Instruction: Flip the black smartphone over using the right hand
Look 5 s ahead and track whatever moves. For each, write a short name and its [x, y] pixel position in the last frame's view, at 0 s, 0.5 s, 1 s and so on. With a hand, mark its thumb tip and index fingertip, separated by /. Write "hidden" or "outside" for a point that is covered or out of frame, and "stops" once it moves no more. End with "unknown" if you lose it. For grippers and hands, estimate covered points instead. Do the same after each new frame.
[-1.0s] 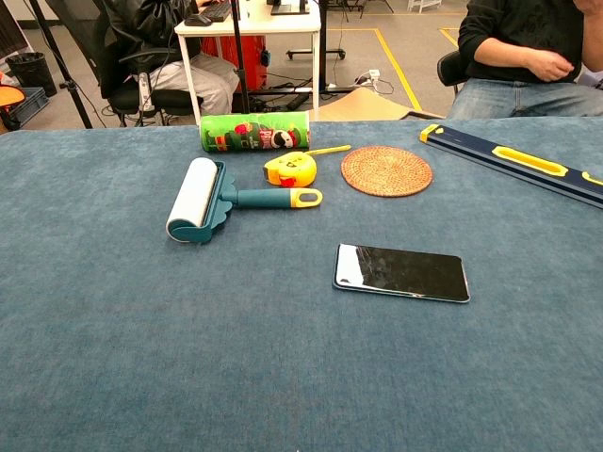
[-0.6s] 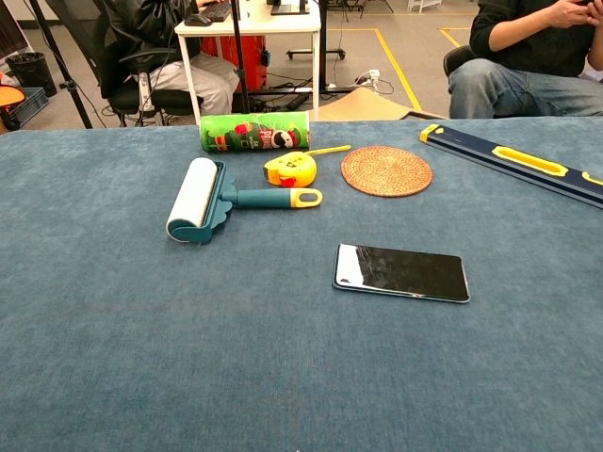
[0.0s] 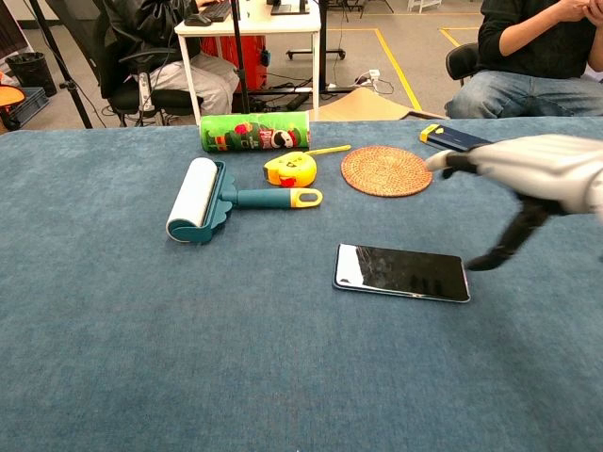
smartphone with black screen and light blue back: [401, 273] [401, 273] [402, 273] [403, 274] [406, 276] [397, 264] [358, 212] [354, 170] [383, 210] [430, 213] [463, 247]
five-fingered robot hand: [466, 266]/[427, 167] [372, 290]/[343, 211] [357, 299]/[325, 227] [362, 301]/[328, 242] [366, 302]/[333, 249] [357, 281]/[337, 224] [332, 204]/[331, 147] [349, 145]/[358, 96] [380, 186]/[384, 137] [433, 174]/[444, 112] [503, 155]/[525, 71]

